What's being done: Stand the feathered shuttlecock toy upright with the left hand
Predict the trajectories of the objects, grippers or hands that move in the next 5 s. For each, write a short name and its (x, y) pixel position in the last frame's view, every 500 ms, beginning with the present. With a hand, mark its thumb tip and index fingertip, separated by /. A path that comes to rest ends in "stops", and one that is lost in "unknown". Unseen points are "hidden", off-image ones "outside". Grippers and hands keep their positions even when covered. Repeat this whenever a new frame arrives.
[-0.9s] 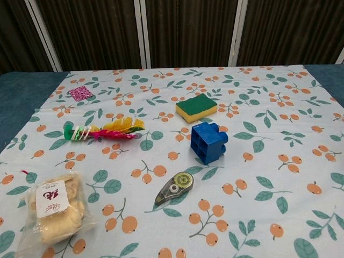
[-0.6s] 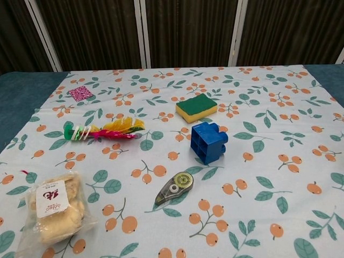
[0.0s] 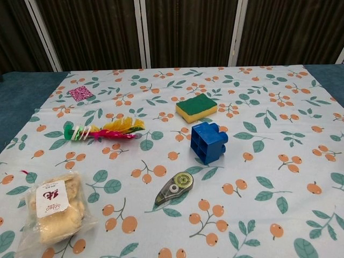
feathered shuttlecock toy: (105, 131) (105, 131) (105, 131) (105, 131) (105, 131) (105, 131) (105, 132) (104, 132) (107, 126) (107, 101) (88, 87)
left robot hand: outside (89, 106)/(94, 100) (121, 114)/(123, 109) (124, 125)/(125, 116) (124, 131)/(125, 119) (127, 134)/(129, 122) (129, 136)/(132, 126) (128, 136)/(131, 127) (130, 125)/(133, 117) (103, 93)/(106, 76) (75, 75)/(73, 52)

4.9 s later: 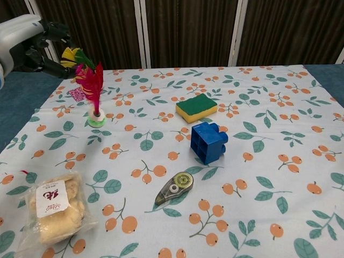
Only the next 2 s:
feathered shuttlecock toy: (89, 85) (88, 96) (101, 111) (101, 115) (96, 115)
left robot hand: (75, 73)/(74, 50) (73, 85)/(70, 61) (85, 104)/(83, 78) (91, 95)/(84, 53) outside

